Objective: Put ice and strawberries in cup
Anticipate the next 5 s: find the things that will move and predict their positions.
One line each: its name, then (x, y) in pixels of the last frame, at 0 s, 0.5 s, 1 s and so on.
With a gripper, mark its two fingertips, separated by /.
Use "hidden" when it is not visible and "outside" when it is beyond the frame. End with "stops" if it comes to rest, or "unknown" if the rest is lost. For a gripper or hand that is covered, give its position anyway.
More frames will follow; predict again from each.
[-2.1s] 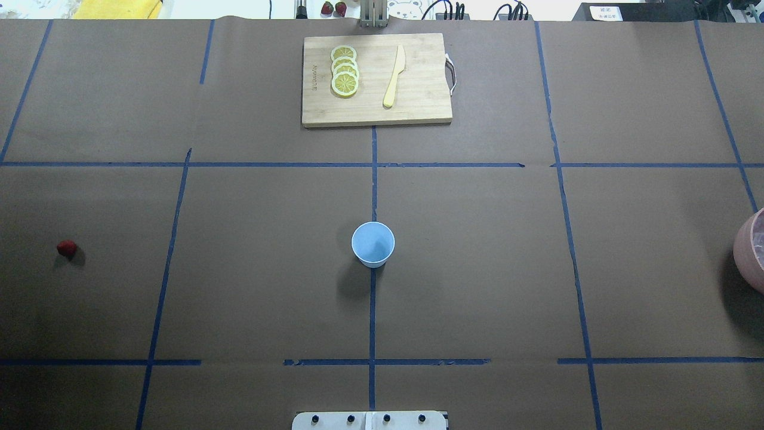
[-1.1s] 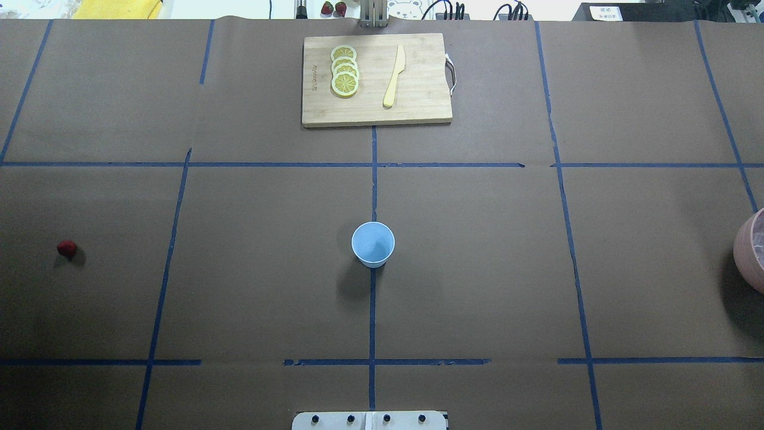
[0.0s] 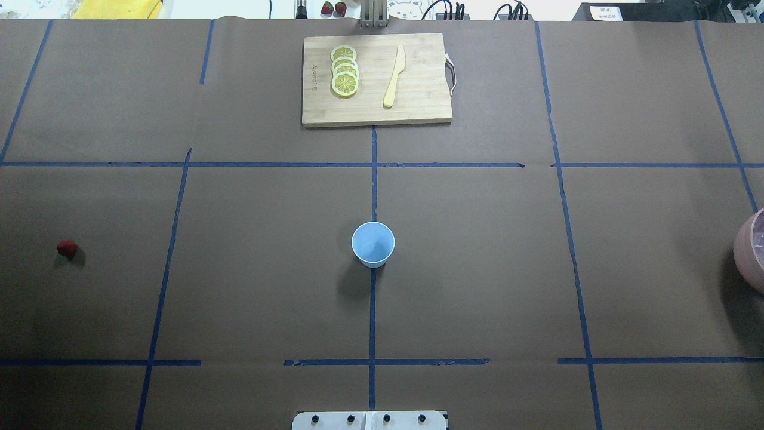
robot's right gripper: outside outside outside outside outside outside outside outside outside outside (656, 150)/(667, 150)

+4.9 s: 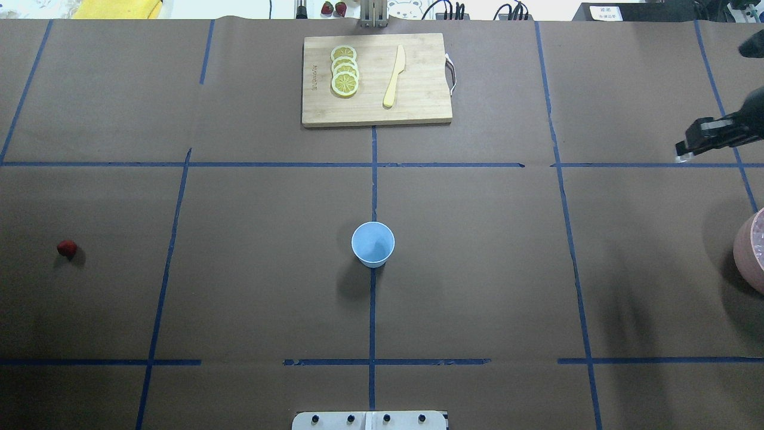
clear ice cube: (683, 156) (525, 183) (425, 218) hidden hidden hidden (374, 247) stops
robot's right gripper: (671, 151)/(681, 151) (520, 175)/(531, 175) (416, 216)/(428, 217) (365, 238)/(377, 239) (366, 238)/(379, 239) (350, 230)/(395, 235) (392, 202)/(442, 204) (517, 188)/(567, 178) (654, 193)/(698, 174) (754, 224)/outside outside

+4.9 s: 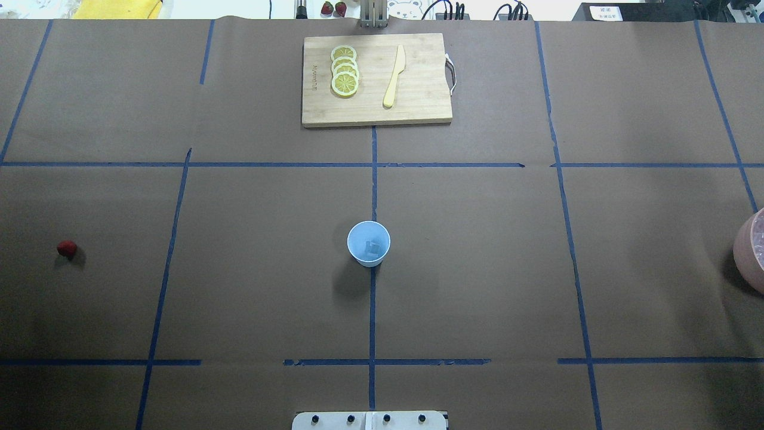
robot's right gripper: outside outside outside outside outside outside outside outside outside outside (708, 162)/(719, 156)

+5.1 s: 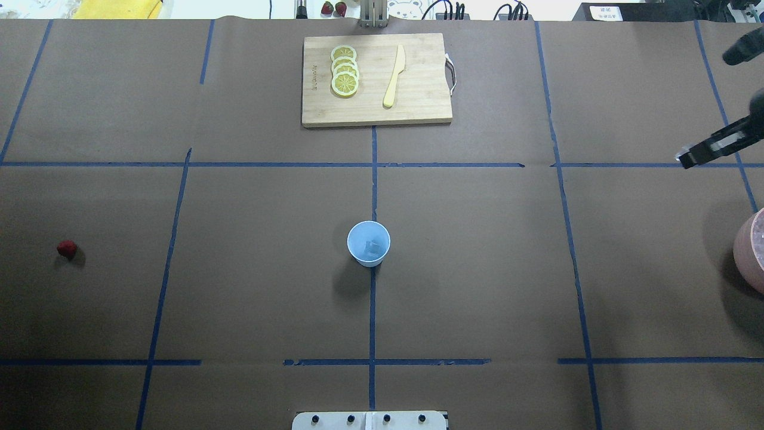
clear ice cube: (683, 154) (546, 186) (456, 209) hidden hidden hidden hidden hidden (363, 252) stops
robot's right gripper: (684, 163)/(695, 157) (545, 195)/(557, 192) (440, 227)/(453, 225) (376, 238)/(389, 236) (363, 241)/(376, 240) (362, 244)/(377, 242) (346, 245)/(394, 239) (406, 219)/(455, 208) (543, 193)/(588, 173) (685, 202)/(723, 179) (757, 228)/outside

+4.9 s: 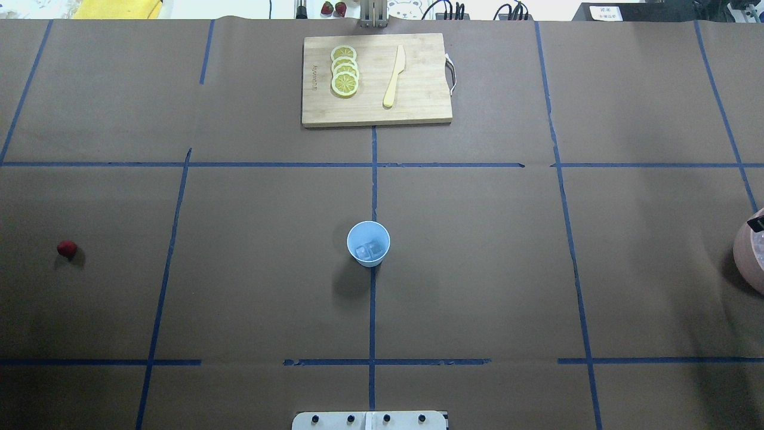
robot's right gripper: (753, 226)/outside outside outside outside outside outside outside outside outside outside outside

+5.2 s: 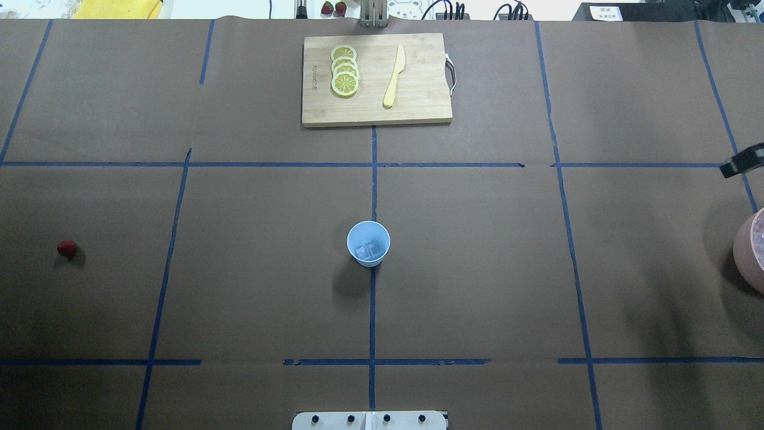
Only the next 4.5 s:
clear ice cube: (727, 168) (583, 188) hidden hidden hidden hidden hidden (376, 248) stops
robot's right gripper: (721, 173)/(735, 168) (572, 186)/(588, 184) (444, 225)/(460, 224) (367, 245)/(384, 245) (359, 253)/(377, 253) (347, 244)/(394, 242) (374, 199)/(423, 197) (474, 137)/(521, 129) (606, 101)/(651, 91) outside

